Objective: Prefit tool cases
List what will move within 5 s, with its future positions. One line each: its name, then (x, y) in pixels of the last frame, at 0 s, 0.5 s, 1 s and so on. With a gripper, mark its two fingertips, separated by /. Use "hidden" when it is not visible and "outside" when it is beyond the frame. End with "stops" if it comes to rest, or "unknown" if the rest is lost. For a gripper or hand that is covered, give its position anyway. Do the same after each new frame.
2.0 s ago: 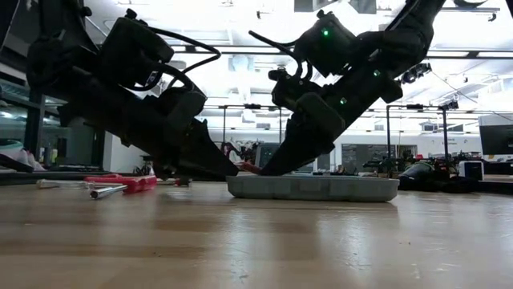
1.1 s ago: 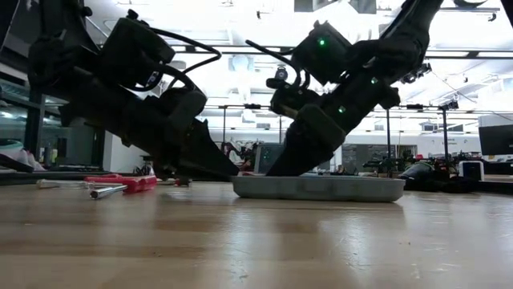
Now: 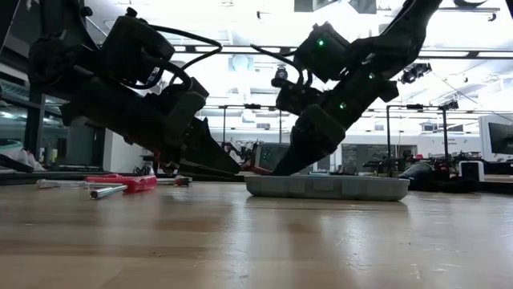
robot's left gripper: (234, 174)/(239, 169) (234, 174)/(239, 169) (268, 166)/(272, 167) (273, 166)/(273, 167) (267, 172)/(267, 172) (266, 190)/(266, 190) (269, 197)/(269, 197) (270, 204)/(270, 204) (273, 204)/(273, 204) stops
robot's right gripper: (275, 177)/(276, 178) (285, 190)/(286, 190) (287, 192)/(287, 192) (288, 193)/(288, 193) (288, 193)/(288, 193) (289, 194)/(289, 194) (288, 194)/(289, 194) (288, 193)/(288, 193) (290, 181)/(290, 182) (290, 164)/(291, 166) (293, 184)/(293, 184)

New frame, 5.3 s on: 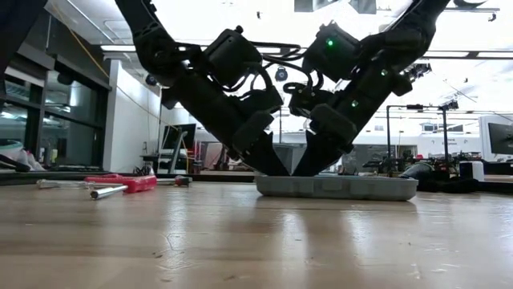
gray plastic tool case: (337, 188) (333, 188) (332, 188) (331, 188) (331, 188) (335, 188) (340, 189) (339, 188) (335, 188) (328, 188) (324, 188)
robot's left gripper: (279, 199)/(279, 199) (283, 186)/(283, 186) (270, 174)/(270, 174) (261, 177)/(261, 177) (259, 179)/(259, 179) (262, 192)/(262, 192) (264, 202)/(264, 202) (271, 167)/(271, 167) (283, 155)/(283, 155) (285, 165)/(285, 165) (288, 180)/(288, 180)
robot's right gripper: (301, 190)/(301, 190) (304, 203)/(304, 203) (302, 202)/(302, 202) (300, 202)/(300, 202) (299, 201)/(299, 201) (301, 203)/(301, 203) (302, 202)/(302, 202) (295, 174)/(295, 174) (323, 169)/(323, 169) (327, 200)/(327, 200) (329, 204)/(329, 204)

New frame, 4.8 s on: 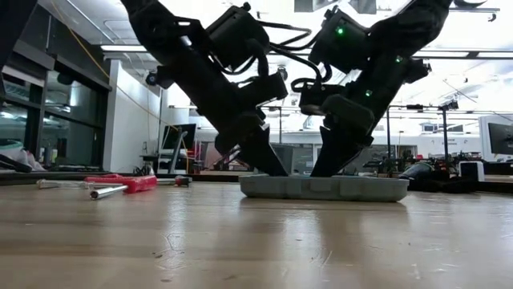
gray plastic tool case: (324, 188) (325, 188) (325, 188) (325, 188) (325, 188) (323, 188) (320, 188) (319, 188) (317, 187) (316, 187) (311, 187)
robot's left gripper: (286, 177)/(286, 177) (288, 179)/(288, 179) (301, 128)/(301, 128) (237, 111)/(237, 111) (228, 113)/(228, 113) (227, 115)/(227, 115) (227, 115)/(227, 115) (232, 118)/(232, 118) (235, 170)/(235, 170) (235, 172)/(235, 172) (232, 177)/(232, 177)
robot's right gripper: (328, 203)/(328, 203) (319, 185)/(319, 185) (287, 106)/(287, 106) (261, 127)/(261, 127) (244, 115)/(244, 115) (246, 119)/(246, 119) (252, 148)/(252, 148) (280, 140)/(280, 140) (352, 150)/(352, 150) (395, 170)/(395, 170) (373, 198)/(373, 198)

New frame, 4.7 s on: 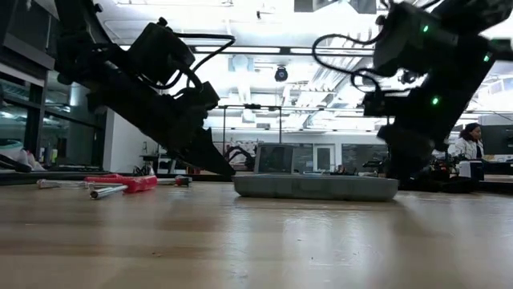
gray plastic tool case: (315, 187) (309, 187) (302, 187) (296, 187) stops
red-handled bit screwdriver: (127, 186) (127, 186) (127, 186) (127, 186) (113, 186) (100, 186) (93, 186) (87, 186) (82, 186) (85, 184) (106, 173)
robot's left gripper: (235, 174)/(235, 174) (228, 182)/(228, 182) (223, 166)/(223, 166) (178, 158)/(178, 158) (139, 178)/(139, 178) (105, 184)/(105, 184) (125, 199)/(125, 199) (149, 185)/(149, 185) (92, 151)/(92, 150) (60, 197)/(61, 201) (77, 200)/(77, 203)
robot's right gripper: (388, 188)/(388, 188) (365, 194)/(365, 194) (358, 192)/(358, 192) stops

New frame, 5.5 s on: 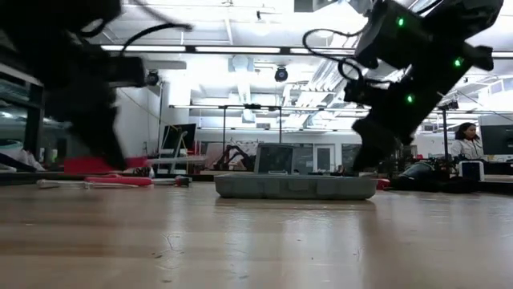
red-handled bit screwdriver: (127, 162) (240, 129) (286, 156) (288, 172) (287, 176) hidden hidden hidden hidden hidden hidden
robot's left gripper: (127, 167)/(128, 168) (234, 123)/(234, 121) (273, 176)/(273, 175) (272, 179)/(272, 178) (271, 172)/(273, 170) (260, 162)/(261, 161) (259, 185)/(259, 185) (263, 182)/(263, 182) (266, 177)/(266, 177) (254, 142)/(254, 142) (208, 151)/(208, 151)
robot's right gripper: (354, 170)/(354, 170) (348, 124)/(348, 124) (349, 97)/(349, 97) (349, 102)/(349, 102) (326, 134)/(326, 134) (326, 163)/(326, 163) (331, 192)/(331, 192) (338, 197)/(338, 197) (324, 179)/(324, 179) (318, 137)/(318, 137) (345, 113)/(345, 113)

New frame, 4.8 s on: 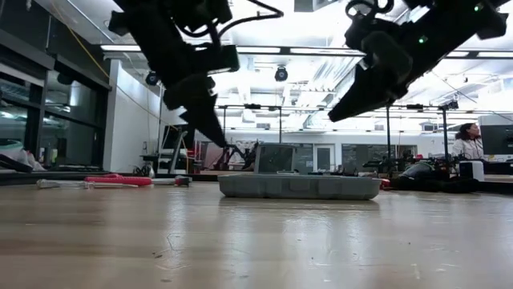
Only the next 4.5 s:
red-handled hammer: (137, 181) (137, 181) (137, 181) (137, 181) (137, 181) (137, 181) (134, 179) (164, 163) (217, 139) (276, 153)
robot's left gripper: (226, 144)/(226, 144) (182, 155)/(183, 156) (119, 171)/(121, 173) (140, 168)/(144, 171) (169, 173)/(174, 175) (168, 193)/(172, 195) (176, 188)/(177, 188) (198, 155)/(198, 155) (260, 125)/(260, 124) (325, 148)/(325, 148)
robot's right gripper: (332, 119)/(332, 119) (356, 116)/(356, 116) (356, 117)/(356, 117) (356, 116)/(356, 116) (356, 115)/(356, 115) (356, 115)/(356, 115) (355, 115)/(355, 115) (355, 112)/(355, 112) (347, 98)/(347, 98) (349, 53)/(349, 53)

